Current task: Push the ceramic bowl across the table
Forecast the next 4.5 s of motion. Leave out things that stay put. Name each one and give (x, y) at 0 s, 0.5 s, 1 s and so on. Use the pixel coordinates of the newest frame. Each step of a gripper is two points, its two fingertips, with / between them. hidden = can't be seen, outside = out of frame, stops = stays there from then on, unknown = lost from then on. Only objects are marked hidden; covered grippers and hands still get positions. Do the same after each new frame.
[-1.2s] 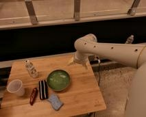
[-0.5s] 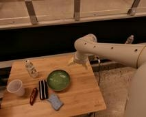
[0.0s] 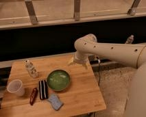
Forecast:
green ceramic bowl: (59, 81) (59, 81) (59, 81) (59, 81) (59, 81) (59, 81) (57, 80) (55, 80) (52, 80) (47, 77)
black and white striped pouch: (43, 90) (43, 90) (43, 90) (43, 90) (43, 90) (43, 90) (43, 90) (42, 90) (41, 90) (40, 90)
robot's right gripper: (69, 66)/(85, 68) (69, 66)/(85, 68) (71, 67)/(84, 68) (75, 67)/(79, 68) (80, 71)/(81, 71) (80, 71)/(81, 72) (77, 77)/(78, 77) (74, 83)/(75, 83) (68, 85)/(69, 85) (60, 84)/(61, 84)

